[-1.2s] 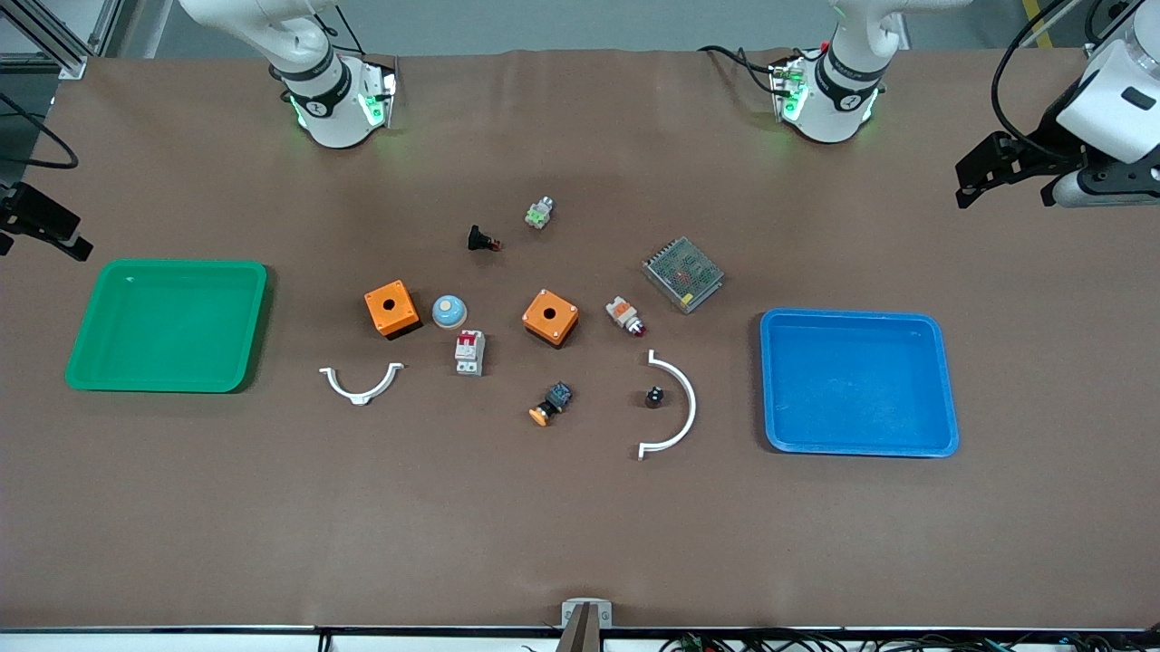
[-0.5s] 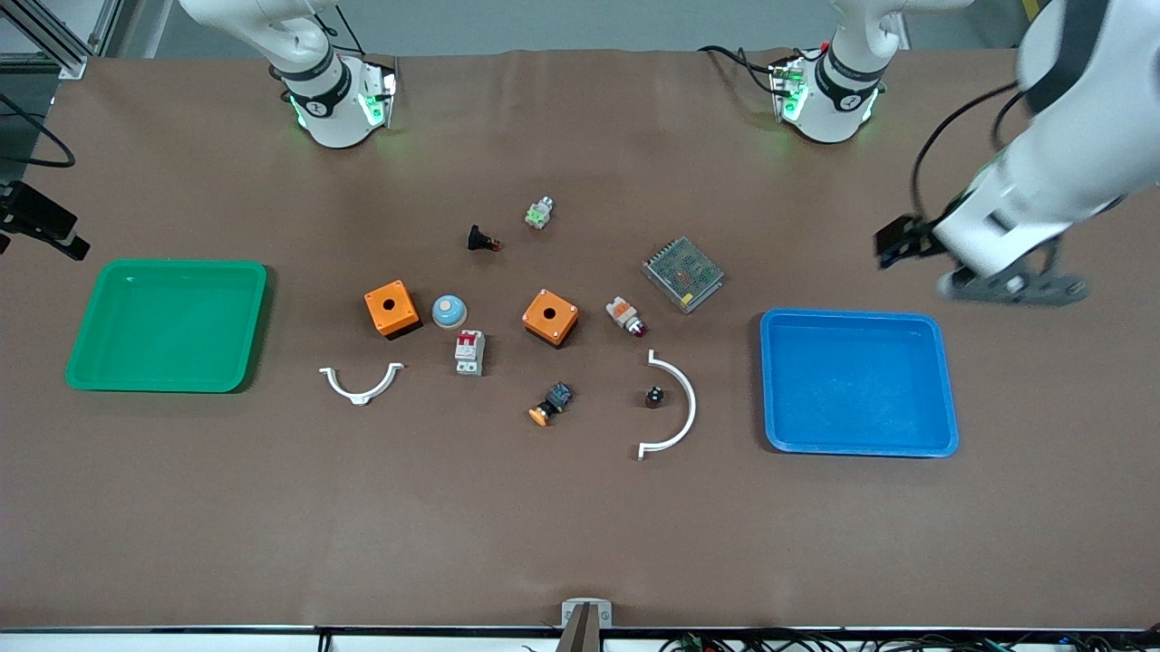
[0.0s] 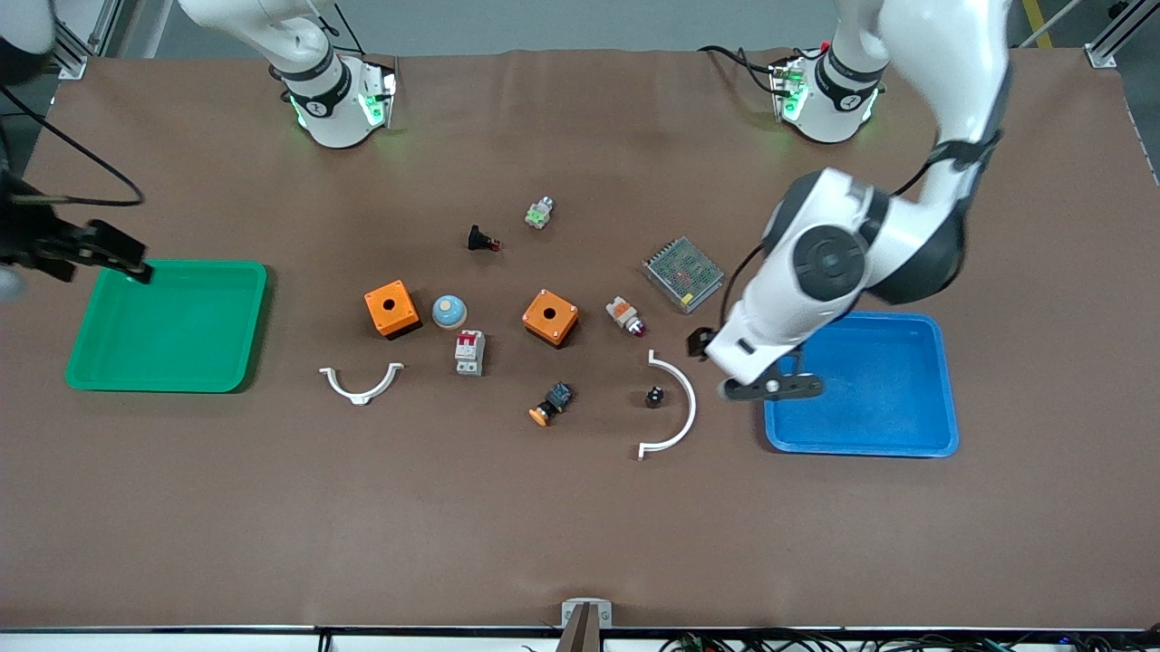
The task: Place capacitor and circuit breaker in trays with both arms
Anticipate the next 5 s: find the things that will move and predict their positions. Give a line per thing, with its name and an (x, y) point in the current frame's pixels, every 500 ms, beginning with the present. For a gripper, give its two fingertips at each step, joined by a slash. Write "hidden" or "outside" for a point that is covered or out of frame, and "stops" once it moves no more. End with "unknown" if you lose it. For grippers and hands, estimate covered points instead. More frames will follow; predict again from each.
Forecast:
small black capacitor: (654, 395) hidden hidden hidden hidden hidden hidden hidden (870, 388) stops
white and red circuit breaker: (469, 353) (469, 353) (469, 353) (469, 353) (469, 353) (469, 353) (420, 348) (267, 331) (114, 315) (120, 318) (139, 323)
robot's left gripper: (707, 352)/(764, 351) (646, 388)/(689, 381) (637, 397)/(670, 391) (641, 397)/(658, 394) (717, 421)/(736, 418) (826, 405)/(846, 402) (862, 391)/(879, 390) (853, 390)/(885, 387) (920, 390)/(982, 383) (964, 303)/(1043, 295) (1008, 237)/(1095, 236)
robot's right gripper: (76, 275)/(148, 277) (305, 289)/(371, 286) (422, 329)/(476, 334) (431, 348)/(482, 355) (447, 346)/(494, 349) (461, 346)/(484, 347) (448, 337)/(469, 338) (222, 298)/(248, 299) (79, 300)/(103, 302) (97, 313)/(119, 314) (126, 319)/(146, 319)

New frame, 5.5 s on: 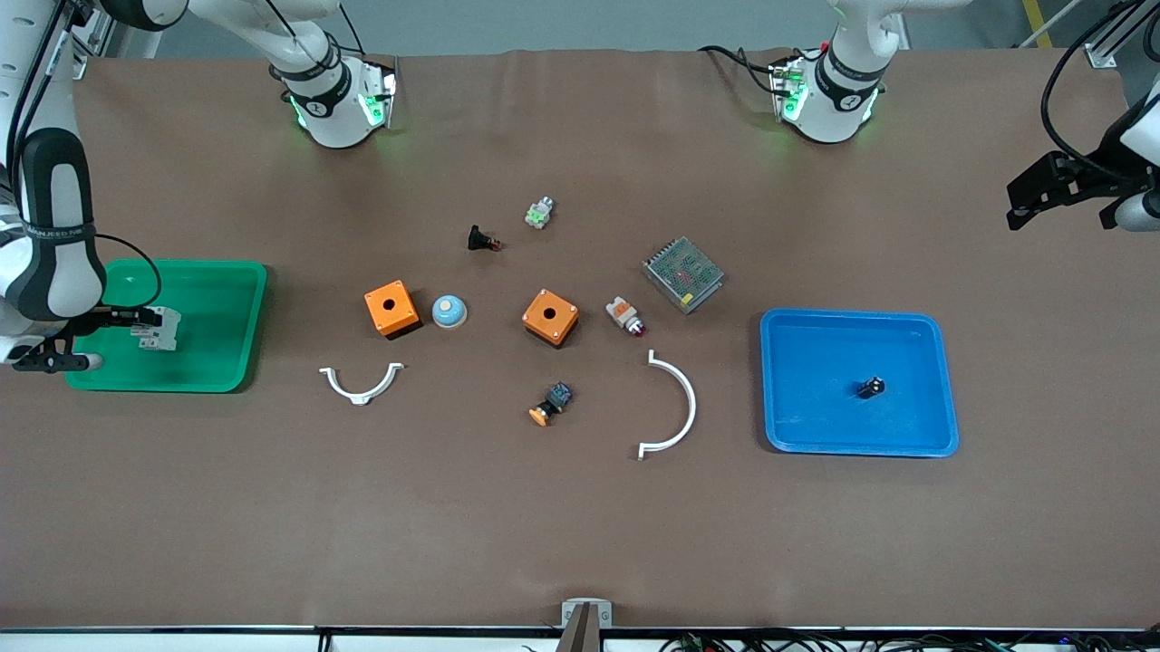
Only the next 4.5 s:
robot's left gripper: (1014, 224)/(1100, 223) (995, 223)/(1079, 224) (985, 218)/(1068, 220) (985, 218)/(1068, 220) (991, 214)/(1074, 216) (988, 210)/(1071, 212) stops
robot's right gripper: (142, 320)/(160, 320) (138, 326)/(157, 326) (121, 334)/(166, 334) (152, 309)/(203, 314) (74, 227)/(139, 231) (26, 218)/(97, 223) (13, 217)/(83, 224) (31, 226)/(101, 233) (29, 230)/(100, 237) (1, 239)/(75, 246)

